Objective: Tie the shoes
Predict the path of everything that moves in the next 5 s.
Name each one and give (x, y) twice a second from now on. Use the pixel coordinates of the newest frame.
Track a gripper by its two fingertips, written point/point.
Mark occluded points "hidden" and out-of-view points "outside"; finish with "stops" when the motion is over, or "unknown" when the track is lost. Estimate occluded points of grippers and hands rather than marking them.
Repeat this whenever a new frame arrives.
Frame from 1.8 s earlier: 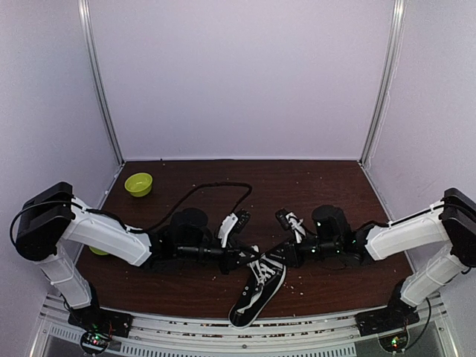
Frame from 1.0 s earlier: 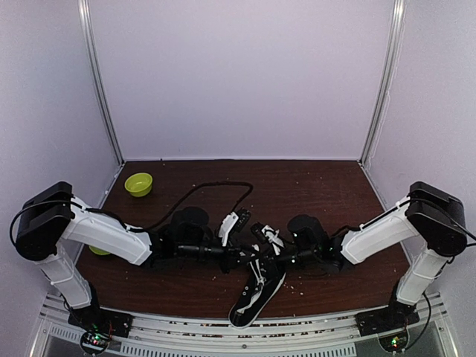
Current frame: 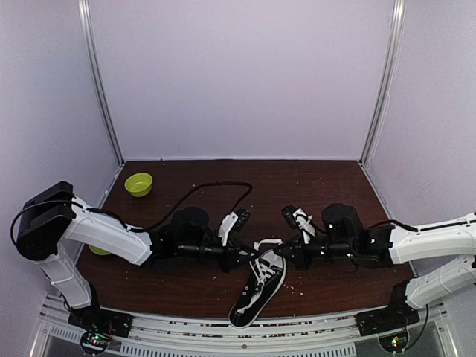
right gripper: (274, 252)/(274, 249) (268, 273)/(269, 268) (265, 279)/(266, 272) (264, 273)/(264, 267) (262, 268)/(263, 261) (258, 269)/(259, 262) (253, 273)/(253, 266) (249, 268)/(249, 263) (252, 272)/(252, 267) (257, 273)/(257, 269) (255, 267)/(255, 263)

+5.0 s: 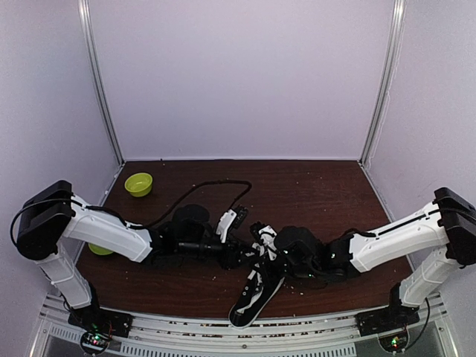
white shoelace: (258, 268) (259, 265) (257, 265) (250, 268) (246, 273) (246, 274) (245, 274) (259, 265) (265, 266) (266, 272) (246, 276)
left gripper: (257, 257)/(257, 251) (252, 274)/(254, 262) (249, 272)/(252, 264) (223, 273)/(224, 270) (211, 281)/(212, 278) (208, 283)/(209, 280) (207, 283)/(209, 280) (207, 276)/(209, 274) (200, 265)/(201, 262) (203, 244)/(204, 241) (239, 222)/(241, 219)
right gripper: (254, 267)/(254, 263) (256, 262)/(256, 257) (258, 261)/(258, 256) (263, 253)/(261, 245) (252, 253)/(247, 244) (250, 264)/(242, 257) (256, 259)/(250, 256) (306, 233)/(304, 229) (344, 251)/(342, 248) (317, 246)/(317, 242) (206, 282)/(206, 279)

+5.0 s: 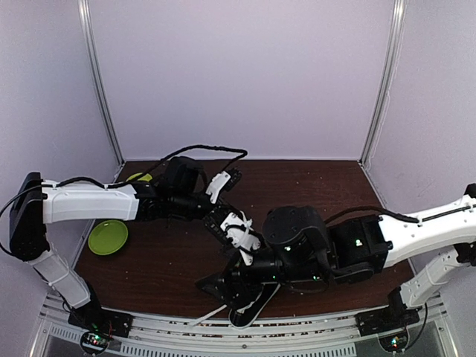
white shoelace: (245, 277) (247, 279) (250, 281) (253, 283) (255, 280) (257, 279) (259, 280) (260, 280) (260, 280) (250, 279) (245, 281)
left gripper: (242, 220)/(244, 217) (246, 243)/(249, 238) (249, 265)/(253, 258) (253, 288)/(258, 279) (248, 288)/(251, 282) (243, 287)/(245, 284) (240, 286)/(241, 283) (237, 284)/(238, 281) (233, 282)/(235, 279) (243, 276)/(244, 273) (258, 267)/(260, 264)
right gripper: (196, 286)/(197, 282) (220, 269)/(221, 265) (245, 253)/(245, 249) (269, 236)/(269, 232) (274, 234)/(274, 230) (293, 243)/(293, 239) (311, 259)/(311, 255) (319, 269)/(319, 265) (319, 273)/(319, 269) (275, 235)/(274, 230) (269, 238)/(266, 231)

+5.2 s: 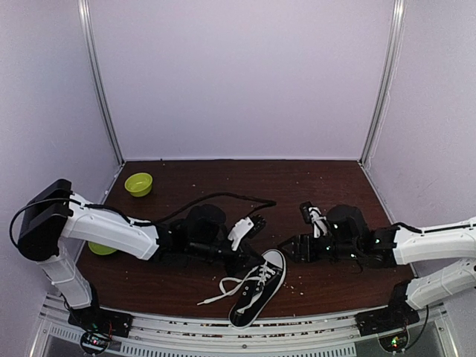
white shoelace: (245, 282) (245, 283) (246, 283) (246, 283) (247, 283) (247, 282) (245, 280) (250, 282) (251, 292) stops
left gripper: (263, 264)/(265, 261) (265, 270)/(268, 264) (256, 276)/(263, 268) (245, 282)/(255, 272) (233, 288)/(249, 277) (233, 284)/(244, 276) (228, 261)/(233, 256) (253, 276)/(255, 272) (254, 293)/(261, 284) (252, 259)/(256, 254) (258, 263)/(260, 259)
right gripper: (281, 254)/(277, 246) (266, 271)/(267, 262) (265, 272)/(266, 265) (264, 273)/(265, 268) (263, 274)/(264, 270) (263, 273)/(264, 269) (264, 269)/(264, 266) (261, 266)/(261, 262) (259, 265)/(259, 261) (257, 269)/(257, 265) (256, 274)/(256, 269)

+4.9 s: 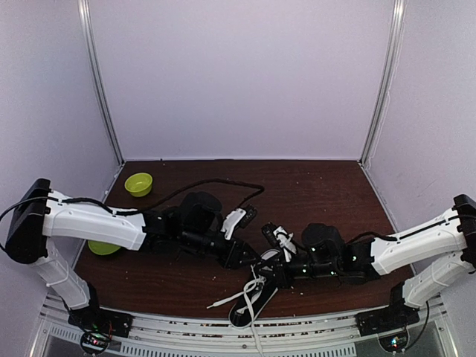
left gripper: (258, 263)/(260, 259) (257, 263)/(259, 259) (254, 263)/(257, 260) (252, 265)/(255, 261) (246, 270)/(252, 264) (245, 285)/(250, 277) (247, 300)/(254, 295) (245, 301)/(254, 295) (249, 290)/(256, 282) stops
right gripper: (257, 271)/(257, 266) (249, 300)/(249, 293) (244, 317)/(243, 309) (246, 315)/(245, 309) (254, 312)/(254, 307) (270, 296)/(270, 293) (278, 283)/(279, 280) (269, 286)/(270, 283) (266, 288)/(267, 284) stops

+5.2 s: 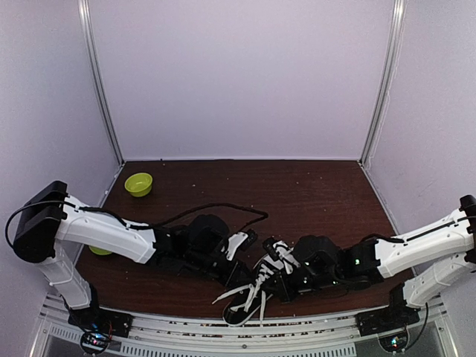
right gripper: (262, 288)/(263, 284) (254, 286)/(254, 280) (267, 296)/(268, 287) (270, 300)/(272, 292) (260, 281)/(261, 277) (251, 289)/(252, 285) stops

